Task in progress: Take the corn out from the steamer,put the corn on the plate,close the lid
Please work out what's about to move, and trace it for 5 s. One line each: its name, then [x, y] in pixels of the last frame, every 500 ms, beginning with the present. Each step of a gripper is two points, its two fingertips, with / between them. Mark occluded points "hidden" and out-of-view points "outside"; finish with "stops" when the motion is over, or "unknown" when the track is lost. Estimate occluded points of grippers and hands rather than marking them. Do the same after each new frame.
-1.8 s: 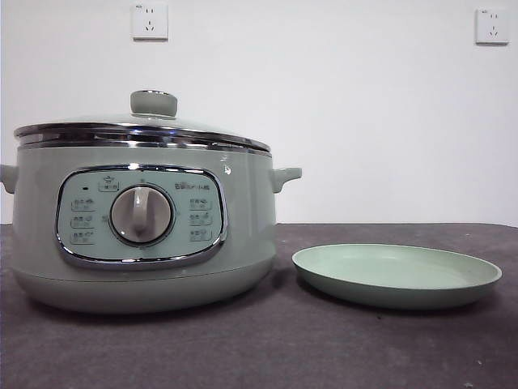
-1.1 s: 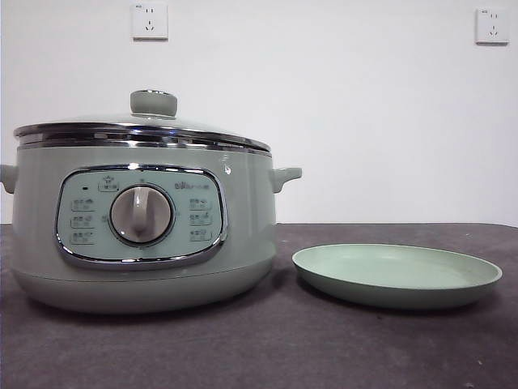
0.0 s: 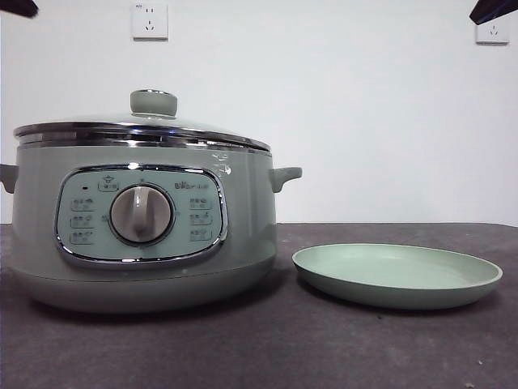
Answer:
glass lid with knob: [143, 128] [143, 128] [143, 128] [143, 128] [144, 128] [133, 81] hidden hidden hidden hidden hidden
left gripper: [33, 16]/[38, 10] [58, 35]/[82, 7] [104, 77]/[144, 57] [134, 105]/[178, 93] [135, 111]/[174, 106] [117, 60]/[159, 58] outside outside outside outside outside
right gripper: [469, 16]/[476, 23] [448, 5]/[489, 47] [447, 3]/[488, 46] [447, 2]/[487, 45] [444, 1]/[484, 44] [374, 0]/[414, 43] [223, 62]/[272, 100] [150, 143]/[201, 152] [141, 207]/[192, 215] [151, 221]/[182, 227] [221, 138]/[251, 133]

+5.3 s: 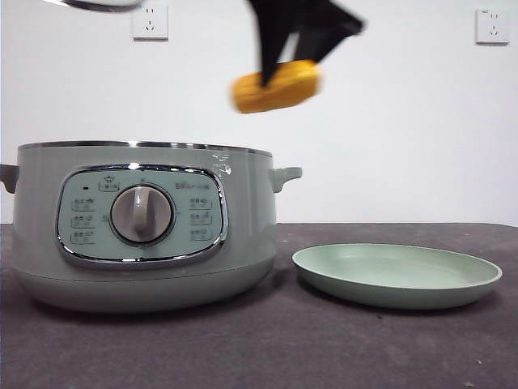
glass lid with knob: [91, 2] [91, 8] [91, 9] [93, 10] [101, 20] [119, 50] [143, 103] [147, 116] [149, 129] stops
yellow corn cob: [275, 88] [372, 106] [402, 216] [400, 262] [406, 263] stops
left gripper: outside outside outside outside outside [113, 19]/[152, 16] [139, 80]/[178, 79] [142, 98]/[181, 96] [136, 118]/[180, 115] [133, 119]/[189, 111] outside
right gripper: [264, 87]/[295, 75] [359, 113]/[385, 94] [389, 225]/[416, 206] [386, 271]/[417, 258] [384, 255]/[424, 246] [379, 194]/[426, 193] [435, 105]/[486, 110] [468, 98]/[516, 100] [468, 98]/[516, 100] [468, 98]/[516, 100] outside

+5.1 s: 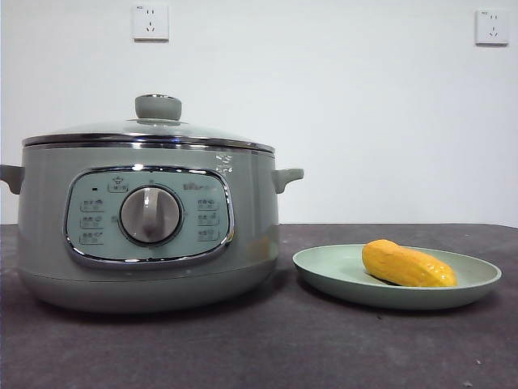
right gripper: outside [495, 63]/[500, 71] [500, 102]/[505, 110] [503, 108]/[508, 117] [504, 110]/[509, 119] [506, 115]/[511, 124] [507, 117]/[511, 126] [507, 117]/[512, 126] [507, 117]/[512, 126] outside outside

